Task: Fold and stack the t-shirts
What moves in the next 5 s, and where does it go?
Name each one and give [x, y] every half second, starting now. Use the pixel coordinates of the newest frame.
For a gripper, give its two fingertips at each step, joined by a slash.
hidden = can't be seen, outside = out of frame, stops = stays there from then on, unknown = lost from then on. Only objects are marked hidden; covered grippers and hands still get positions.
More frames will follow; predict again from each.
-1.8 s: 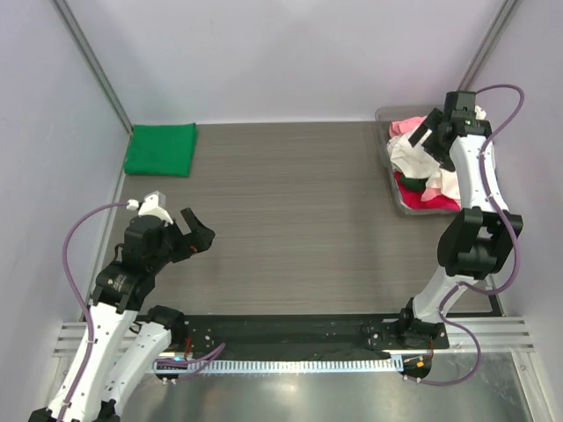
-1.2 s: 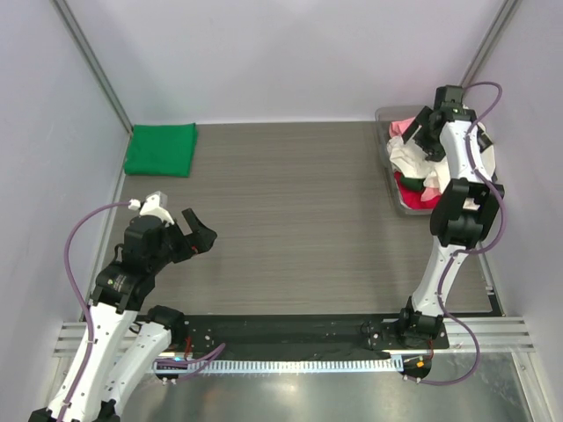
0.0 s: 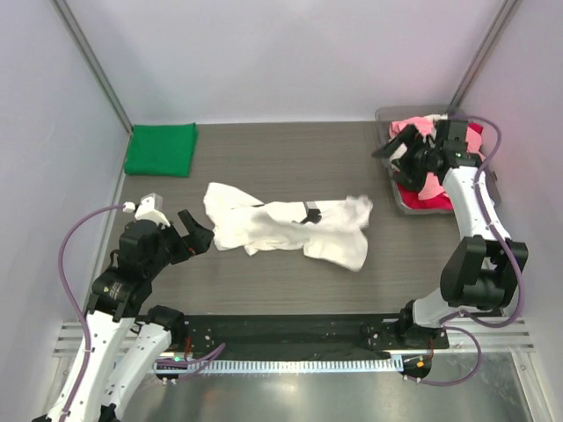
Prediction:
white t-shirt with black print: [289, 225] [289, 228] [290, 230] [290, 232] [290, 232] [298, 225] [304, 229] stops
robot's left gripper: [186, 241]/[213, 231] [184, 241]/[211, 231] [184, 241]/[211, 230] [183, 241]/[210, 230] [183, 241]/[210, 230] [182, 241]/[209, 230] [207, 255]/[230, 245] [215, 245]/[226, 239] [212, 226]/[222, 218] [222, 218]/[227, 214] [234, 213]/[234, 213]
robot's right gripper: [374, 154]/[391, 175] [329, 203]/[356, 210] [304, 284]/[329, 285] [305, 284]/[317, 284] [300, 274]/[300, 274] [349, 179]/[349, 179] [386, 241]/[386, 241] [383, 236]/[383, 236] [383, 237]/[383, 237] [381, 236]/[381, 236] [378, 236]/[378, 236]

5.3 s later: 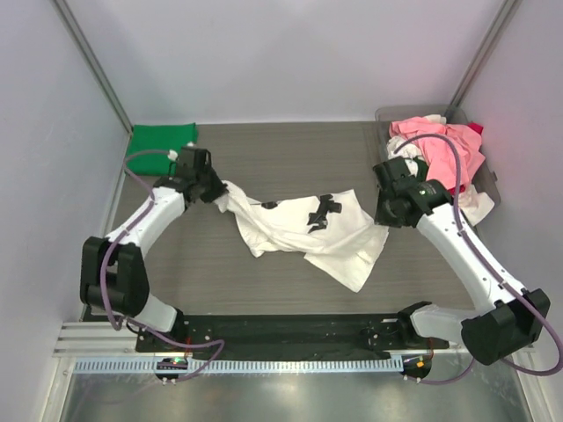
white t-shirt with black print: [308, 229] [306, 229] [306, 229] [306, 229] [306, 229] [298, 220] [283, 214] [290, 254] [284, 241] [275, 237] [279, 233]
robot's left gripper: [227, 190]/[227, 190] [184, 220]/[205, 207] [201, 203]/[222, 192] [233, 170]/[251, 164] [245, 175]/[245, 175] [215, 145]/[215, 145] [121, 160]/[121, 160] [80, 166]/[80, 166] [162, 183]/[185, 175] [157, 207]/[182, 196] [176, 239]/[198, 228]
robot's right gripper: [384, 221]/[384, 221] [394, 234]/[394, 234] [386, 243]/[386, 243] [382, 242]/[382, 242] [381, 242]/[381, 242] [388, 204]/[389, 204] [442, 175]/[442, 175] [495, 140]/[495, 140] [346, 122]/[373, 125] [345, 167]/[372, 175] [315, 187]/[338, 193]

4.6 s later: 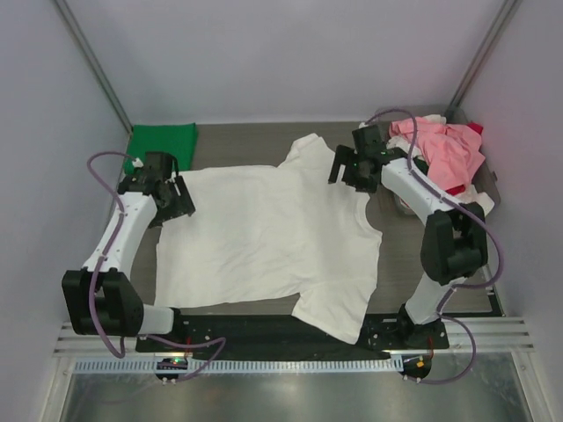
white t-shirt with black print: [274, 236] [280, 232] [285, 228] [287, 226] [286, 226] [286, 226] [286, 226] [286, 226] [286, 226] [286, 225] [285, 220]
robot's left gripper: [165, 223]/[189, 213] [181, 231]/[202, 221] [203, 208]/[221, 200] [191, 207]/[213, 200] [175, 245]/[199, 237] [174, 240]/[197, 232] [173, 261]/[190, 246] [172, 288]/[180, 273] [172, 285]/[177, 276] [175, 271]/[175, 271] [168, 259]/[168, 259]
robot's right gripper: [331, 181]/[356, 188] [315, 182]/[337, 189] [338, 171]/[360, 180] [329, 151]/[350, 161] [301, 142]/[321, 152] [263, 105]/[273, 119] [334, 167]/[360, 178] [362, 240]/[391, 253] [360, 259]/[389, 271] [354, 274]/[383, 284] [340, 288]/[370, 294]

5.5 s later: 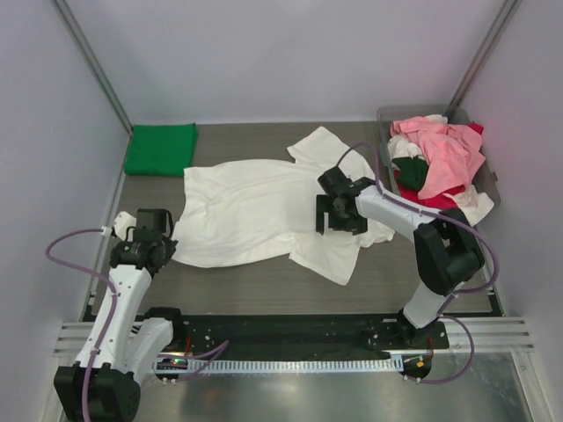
robot's left gripper: [168, 251]/[168, 251] [173, 258]/[173, 258] [173, 257]/[173, 257] [173, 257]/[173, 257] [169, 257]/[169, 257] [165, 273]/[165, 273] [176, 255]/[176, 255] [177, 235]/[177, 235] [177, 224]/[177, 224] [179, 218]/[181, 217] [161, 237]/[182, 219]
robot's right gripper: [324, 233]/[352, 233] [340, 282]/[368, 287] [333, 274]/[349, 277] [336, 278]/[336, 278] [360, 265]/[360, 265] [383, 272]/[383, 272] [362, 226]/[362, 226] [362, 188]/[362, 188] [360, 179]/[360, 179] [360, 175]/[363, 175] [363, 192]/[390, 201]

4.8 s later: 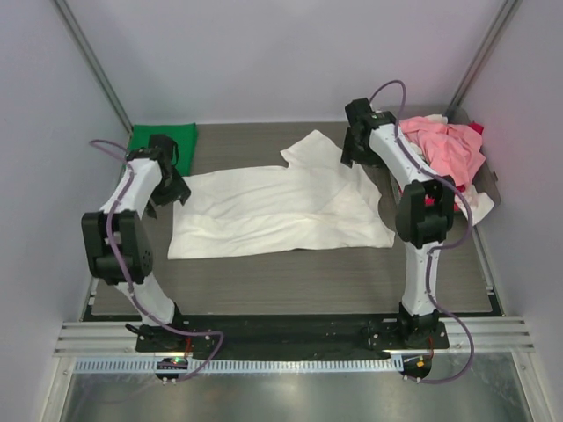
white t-shirt with black print: [283, 206] [283, 206] [283, 206] [283, 204] [282, 201] [283, 229] stops
robot's left gripper: [159, 218]/[182, 205] [177, 267]/[193, 248] [175, 266]/[187, 246] [180, 242]/[180, 242] [162, 228]/[162, 228] [166, 272]/[168, 267] [149, 257]/[164, 228] [154, 256]/[175, 232] [157, 255]/[179, 232] stops
robot's right gripper: [353, 165]/[380, 170] [368, 235]/[393, 247] [373, 241]/[391, 251] [381, 240]/[381, 241] [389, 233]/[389, 233] [373, 254]/[392, 270] [366, 227]/[388, 241] [325, 145]/[347, 148] [318, 142]/[338, 145] [313, 151]/[317, 150] [318, 153]/[318, 153]

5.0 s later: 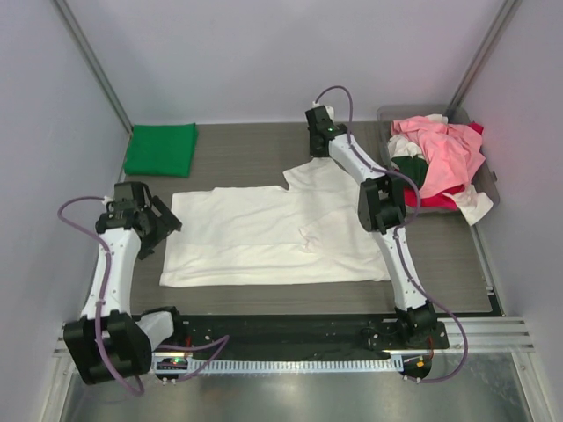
white t-shirt with black print: [283, 231] [283, 231] [282, 233] [282, 232] [281, 231] [281, 239] [281, 246] [281, 249] stops
robot's left gripper: [156, 249]/[178, 229] [165, 202]/[178, 191] [171, 200]/[180, 192] [181, 196]/[181, 196] [174, 188]/[174, 188] [173, 205]/[173, 205] [169, 215]/[169, 215] [164, 224]/[168, 221] [153, 220]/[169, 206] [173, 229]/[188, 219] [175, 239]/[183, 234]
robot's right gripper: [318, 153]/[318, 153] [324, 156]/[324, 156] [324, 166]/[324, 166] [325, 169]/[325, 169] [338, 167]/[338, 167] [355, 199]/[355, 199] [368, 223]/[368, 223] [366, 253]/[372, 256] [358, 243]/[377, 253] [343, 220]/[361, 227] [346, 231]/[362, 237]

